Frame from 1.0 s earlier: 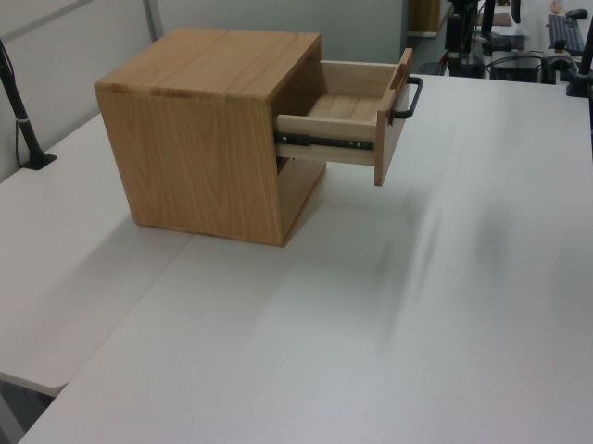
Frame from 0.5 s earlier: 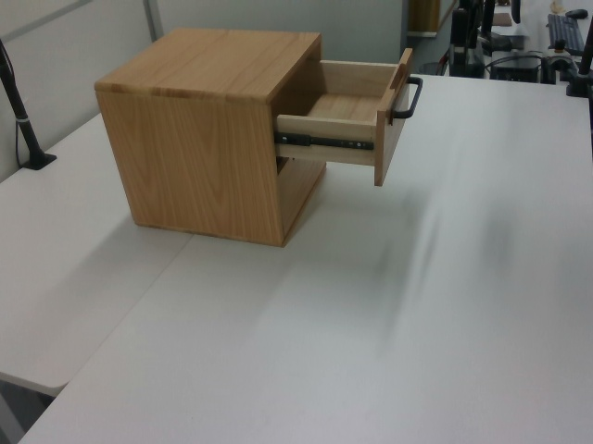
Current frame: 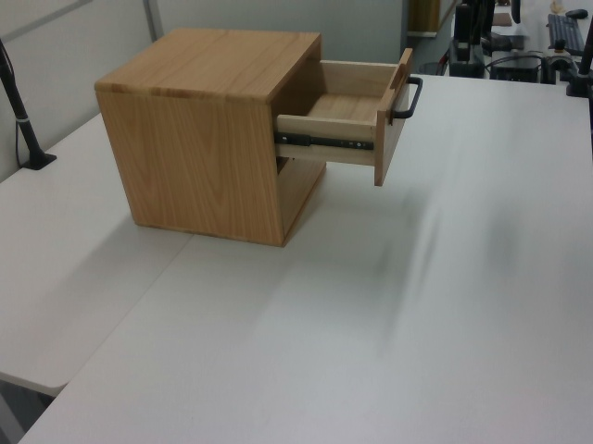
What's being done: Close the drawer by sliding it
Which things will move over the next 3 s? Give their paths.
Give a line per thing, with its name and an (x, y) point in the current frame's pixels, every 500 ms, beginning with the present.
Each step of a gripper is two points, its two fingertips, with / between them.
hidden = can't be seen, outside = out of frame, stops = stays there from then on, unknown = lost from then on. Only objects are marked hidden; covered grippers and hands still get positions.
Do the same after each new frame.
wooden drawer with black handle: (348, 117) (348, 117) (347, 116) (328, 115) (308, 112) (299, 109) (296, 107)
gripper: (475, 45)/(464, 61) (471, 56)/(466, 64) (446, 103)/(446, 103) (397, 126)/(397, 127) (344, 128)/(344, 128) (309, 128)/(309, 128) (320, 117)/(319, 118)

